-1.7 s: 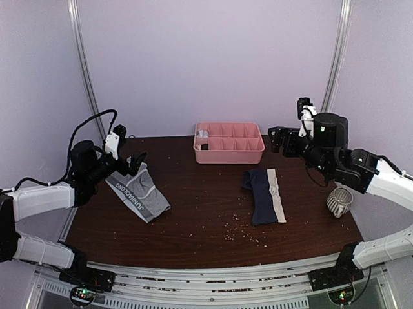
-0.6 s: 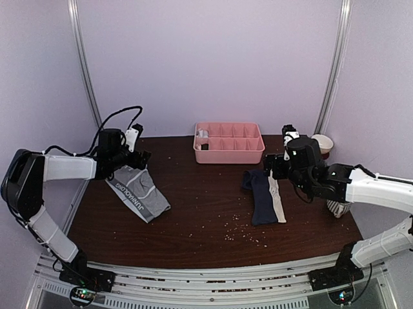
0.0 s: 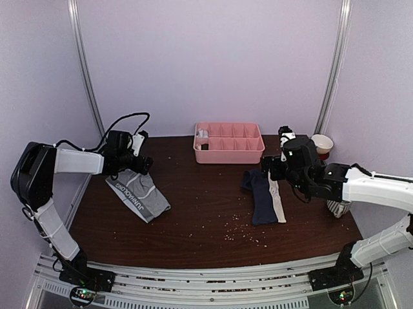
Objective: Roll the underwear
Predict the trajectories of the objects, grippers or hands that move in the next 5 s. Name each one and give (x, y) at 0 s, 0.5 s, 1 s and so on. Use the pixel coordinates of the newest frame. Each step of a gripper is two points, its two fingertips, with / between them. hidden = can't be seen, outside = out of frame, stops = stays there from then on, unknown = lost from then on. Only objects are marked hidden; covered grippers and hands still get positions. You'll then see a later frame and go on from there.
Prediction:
gray underwear with lettered waistband: (137, 191) (137, 191) (139, 192) (141, 193) (146, 195) (169, 201) (177, 200) stops
navy underwear with cream waistband: (265, 196) (265, 196) (269, 195) (276, 195) (284, 194) (289, 193) stops
left gripper: (152, 162)/(140, 163) (153, 166)/(142, 169) (154, 173)/(143, 178) (154, 183)/(143, 187) (156, 193)/(145, 197) (178, 200)/(165, 203) (175, 195)/(162, 199) (156, 174)/(145, 180) (150, 175)/(141, 179) (149, 180)/(143, 183) (149, 183)/(146, 185)
right gripper: (263, 174)/(262, 159) (248, 185)/(247, 169) (243, 191)/(242, 176) (247, 193)/(247, 179) (253, 193)/(253, 180) (267, 179)/(268, 166) (262, 178)/(265, 162) (250, 183)/(250, 167) (244, 187)/(243, 171) (242, 189)/(241, 173) (241, 189)/(239, 173)

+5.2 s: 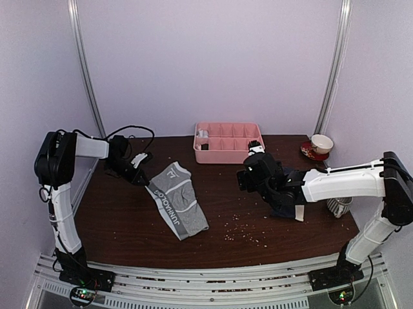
gray underwear with lettered waistband: (177, 200) (183, 204) (186, 212) (184, 216) stops
left gripper: (148, 184)/(146, 185) (179, 177)/(177, 178) (176, 192)/(174, 194) (170, 198)/(169, 200) (169, 198)/(167, 199) (168, 196)/(167, 198) (168, 196)/(167, 198) (168, 195)/(166, 197) (168, 193)/(166, 195) stops
right gripper: (240, 189)/(238, 173) (241, 189)/(239, 173) (230, 202)/(223, 185) (221, 218)/(211, 203) (210, 225)/(209, 196) (195, 227)/(205, 189) (184, 217)/(199, 188) (194, 208)/(211, 182) (196, 205)/(204, 185) (199, 204)/(205, 186) (201, 204)/(207, 191)

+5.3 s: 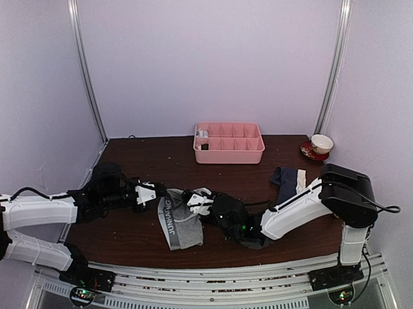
gray underwear with lettered waistband: (182, 216) (176, 218) (169, 225) (174, 230) (187, 214) (183, 186) (163, 225) (197, 215) (196, 204) (197, 208) (198, 217)
left gripper: (168, 192)/(166, 194) (157, 179)/(156, 181) (142, 186)/(141, 188) (141, 188)/(141, 191) (163, 169)/(162, 171) (154, 150)/(153, 152) (121, 170)/(121, 173) (162, 177)/(161, 179) (165, 167)/(164, 169) (170, 175)/(169, 177) (169, 192)/(168, 194)
right gripper: (201, 204)/(206, 196) (199, 205)/(200, 203) (196, 213)/(197, 210) (203, 220)/(204, 217) (208, 186)/(209, 183) (207, 171)/(208, 168) (198, 207)/(199, 203) (203, 178)/(204, 176) (201, 171)/(202, 169) (208, 182)/(209, 180) (212, 206)/(213, 204)

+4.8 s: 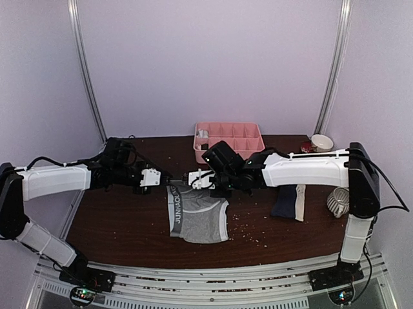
gray underwear with lettered waistband: (198, 213) (199, 221) (200, 223) (202, 228) stops
left gripper: (171, 182)/(170, 184) (167, 203)/(166, 205) (170, 217)/(168, 220) (168, 229)/(164, 236) (173, 222)/(164, 240) (183, 208)/(179, 219) (185, 209)/(181, 218) (182, 210)/(177, 219) (179, 210)/(174, 219) (181, 202)/(177, 211) (181, 203)/(177, 213)
right gripper: (211, 194)/(212, 192) (213, 219)/(214, 217) (216, 241)/(217, 239) (216, 249)/(218, 243) (216, 258)/(220, 248) (218, 230)/(226, 223) (226, 202)/(234, 205) (224, 208)/(231, 210) (228, 211)/(234, 214) (225, 196)/(232, 199) (223, 196)/(229, 200)

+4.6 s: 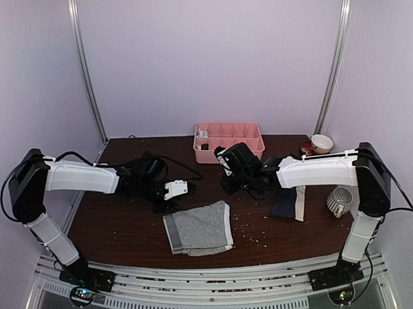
left gripper: (182, 199)/(179, 209) (180, 205)/(176, 214) (178, 210)/(173, 219) (176, 198)/(173, 210) (179, 207)/(176, 219) (186, 233)/(180, 245) (183, 245)/(177, 254) (184, 248)/(179, 258) (192, 227)/(182, 245) (176, 189)/(173, 210) (171, 178)/(172, 199)
right gripper: (224, 190)/(230, 194) (223, 199)/(229, 202) (222, 208)/(228, 211) (218, 184)/(225, 190) (222, 208)/(234, 219) (223, 223)/(233, 237) (226, 236)/(234, 246) (228, 237)/(236, 247) (223, 225)/(234, 239) (215, 204)/(225, 217) (204, 200)/(211, 210)

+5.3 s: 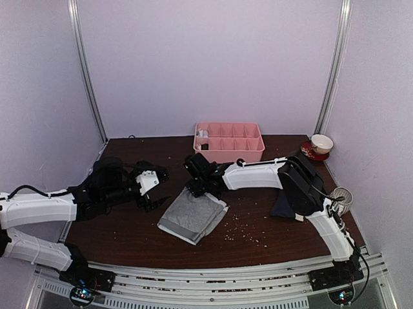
gray underwear with lettered waistband: (193, 214) (193, 214) (193, 213) (193, 213) (193, 213) (193, 213) (192, 207) stops
left gripper: (168, 176)/(170, 196) (179, 191)/(177, 216) (189, 207)/(183, 236) (194, 219)/(186, 248) (196, 230)/(188, 255) (191, 241)/(187, 249) (185, 234)/(183, 239) (188, 220)/(184, 231) (191, 226)/(187, 243) (195, 227)/(191, 243) (192, 228)/(190, 240)
right gripper: (188, 187)/(196, 196) (210, 191)/(216, 201) (231, 195)/(237, 206) (242, 196)/(248, 207) (248, 194)/(254, 207) (248, 195)/(253, 207) (242, 202)/(248, 214) (232, 235)/(242, 199) (229, 237)/(238, 197) (230, 233)/(242, 192) (232, 230)/(247, 189)

